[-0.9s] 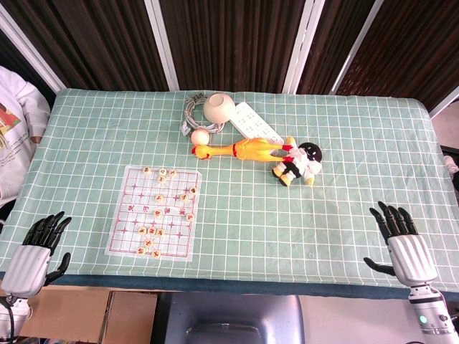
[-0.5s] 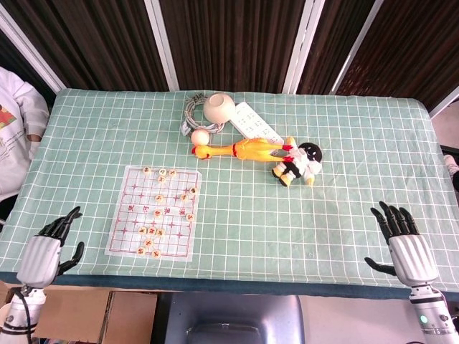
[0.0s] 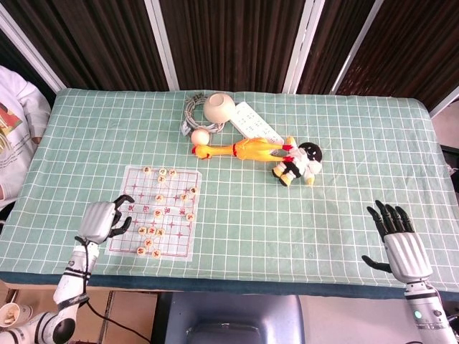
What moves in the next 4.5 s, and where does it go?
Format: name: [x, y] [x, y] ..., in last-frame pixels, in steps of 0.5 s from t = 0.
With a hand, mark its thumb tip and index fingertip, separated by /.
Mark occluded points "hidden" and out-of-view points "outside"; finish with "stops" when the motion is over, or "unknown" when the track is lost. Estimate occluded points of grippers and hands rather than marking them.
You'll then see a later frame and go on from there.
round wooden xiangqi piece: [159, 198] [159, 198] [159, 198] [159, 198] [160, 198] [157, 194] [142, 186] stops
left robot hand: [130, 218]/[133, 201] [149, 204]/[151, 188] [156, 205]/[158, 190] [157, 205]/[158, 193] [158, 203]/[160, 193] [156, 199]/[157, 190] [141, 192]/[141, 182] [141, 192]/[141, 182] [142, 192]/[142, 181] [146, 191]/[148, 172]
right robot hand: [362, 257]/[368, 207] [363, 255]/[369, 206] [365, 254]/[372, 205] [366, 254]/[374, 204] [368, 254]/[377, 204] [368, 255]/[376, 205] [367, 256]/[375, 206] [368, 255]/[377, 205] stops

